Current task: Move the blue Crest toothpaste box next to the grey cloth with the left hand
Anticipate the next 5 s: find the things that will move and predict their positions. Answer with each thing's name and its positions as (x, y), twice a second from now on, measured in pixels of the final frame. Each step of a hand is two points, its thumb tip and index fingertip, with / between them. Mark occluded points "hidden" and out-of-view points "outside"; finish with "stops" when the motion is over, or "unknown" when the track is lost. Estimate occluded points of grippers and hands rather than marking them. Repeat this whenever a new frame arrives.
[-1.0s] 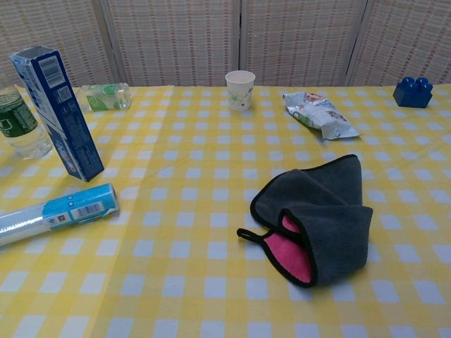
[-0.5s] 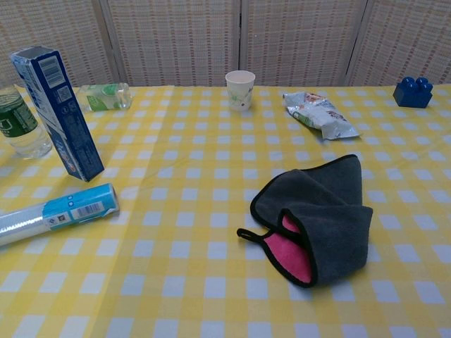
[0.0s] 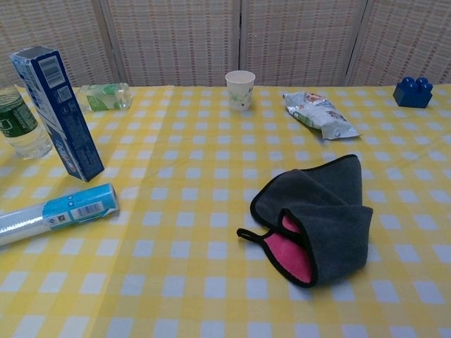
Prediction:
blue Crest toothpaste box: (58, 111) (58, 111) (60, 111) (82, 107) (127, 130) (127, 130) (127, 130) (127, 130) (127, 130) (127, 131) (130, 121)
left robot hand: outside outside (25, 168)/(37, 107) (46, 163)/(51, 107) (48, 164)/(52, 108) (75, 149)/(80, 92) (94, 152)/(95, 96) (106, 153)/(104, 100) (114, 152)/(106, 104) (118, 156)/(108, 114) (117, 147)/(112, 109)

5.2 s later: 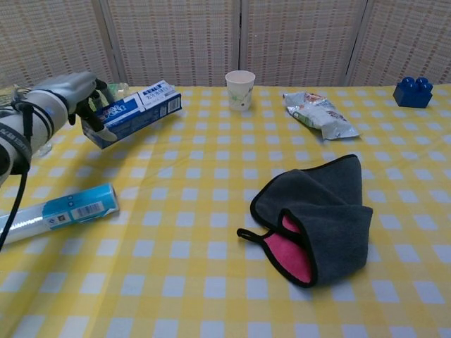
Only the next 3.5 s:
blue Crest toothpaste box: (132, 114) (97, 91) (73, 90) (43, 82) (18, 61) (70, 93) (162, 152) (175, 168)
white toothpaste tube: hidden hidden hidden (123, 124) (115, 130) (115, 139) stops
left robot hand: (116, 139)/(113, 102) (66, 111)/(84, 65) (32, 105)/(73, 53) (19, 108)/(74, 56) outside outside (110, 152)/(146, 88) (79, 144)/(111, 71)

